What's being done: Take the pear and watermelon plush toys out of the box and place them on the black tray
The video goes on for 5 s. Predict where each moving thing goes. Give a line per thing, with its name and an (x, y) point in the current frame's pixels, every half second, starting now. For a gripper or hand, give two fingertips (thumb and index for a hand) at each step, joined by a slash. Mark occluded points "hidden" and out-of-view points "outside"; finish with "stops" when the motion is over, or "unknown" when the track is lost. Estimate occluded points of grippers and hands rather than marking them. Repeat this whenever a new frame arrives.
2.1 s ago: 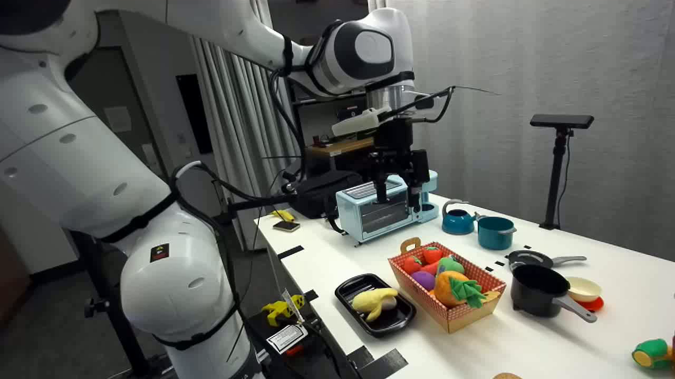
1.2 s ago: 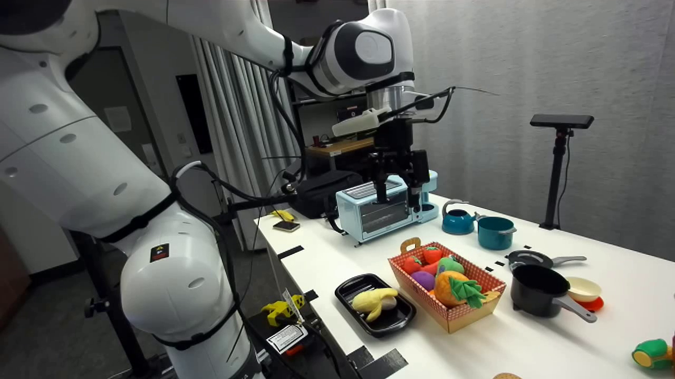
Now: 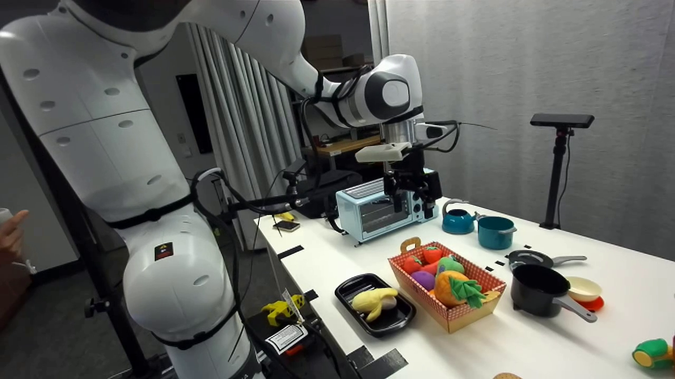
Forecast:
green pear plush toy: (449, 268) (449, 268) (449, 268) (449, 268) (449, 268) (449, 268) (449, 268) (447, 268) (437, 258) (410, 230) (377, 233)
human hand: (8, 219)/(27, 212) outside (28, 217)/(51, 203) (53, 222)/(73, 211) (86, 232)/(104, 224) (92, 247)/(110, 239) (83, 253)/(101, 248) (58, 246)/(76, 246) (16, 208)/(37, 201) (1, 204)/(13, 201) (2, 222)/(12, 221)
gripper: (429, 217)/(400, 212) (429, 215)/(401, 210) (430, 219)/(401, 214) (438, 231)/(410, 224) (453, 245)/(425, 236) (463, 261)/(436, 251) (462, 275)/(435, 264) (452, 281)/(439, 275) (439, 264)/(433, 262) (414, 231)/(409, 230) (376, 236)/(371, 234)

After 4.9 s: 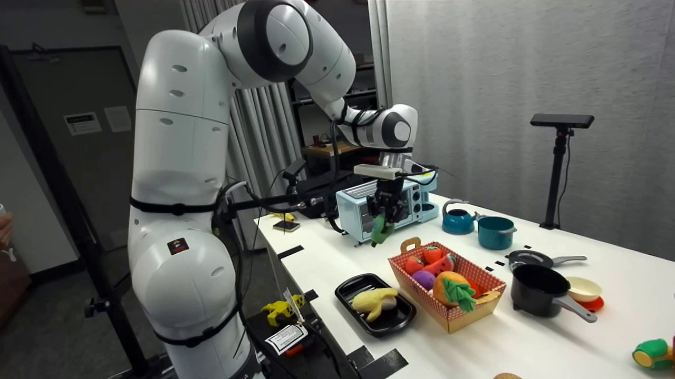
green pear plush toy: (381, 230) (366, 244) (365, 258) (366, 281) (363, 287) stops
human hand: (1, 216)/(11, 215) (3, 239)/(17, 236) (7, 239)/(25, 232) (8, 231)/(25, 224) (18, 224)/(39, 215) (50, 235)/(69, 228) (82, 239)/(102, 231) (100, 248)/(120, 240) (110, 254)/(130, 247) (103, 259)/(123, 253) (78, 253)/(99, 247)
gripper: (385, 233)/(380, 231) (368, 247)/(364, 246) (368, 262)/(360, 259) (377, 264)/(358, 255) (391, 260)/(370, 250) (414, 248)/(392, 238) (426, 253)/(403, 243) (448, 263)/(425, 250) (460, 268)/(439, 253) (460, 272)/(444, 259) (455, 271)/(451, 268)

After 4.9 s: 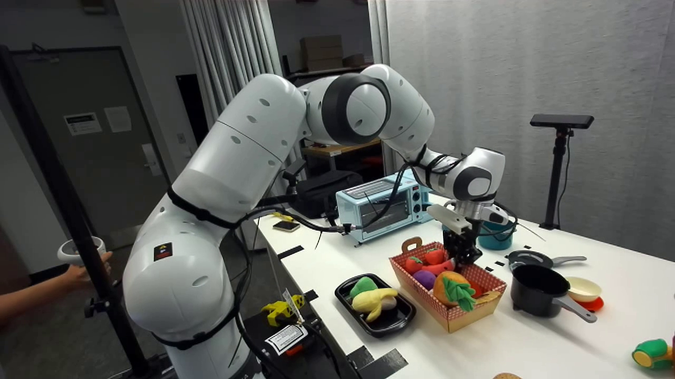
watermelon slice plush toy: (439, 268) (432, 257) (423, 247) (399, 246) (382, 267) (393, 293) (397, 300) stops
human hand: (91, 260)/(112, 254) (44, 234)/(63, 229) (3, 212)/(20, 208) outside (2, 263)/(16, 262) (14, 264)/(37, 257) outside outside outside outside outside
gripper: (456, 272)/(450, 267) (454, 265)/(452, 263) (440, 240)/(439, 239) (416, 242)/(414, 240) (399, 264)/(397, 262) (410, 289)/(408, 287) (417, 296)/(406, 288) (425, 283)/(406, 270) (428, 249)/(408, 238) (426, 221)/(406, 213) (424, 218)/(404, 209)

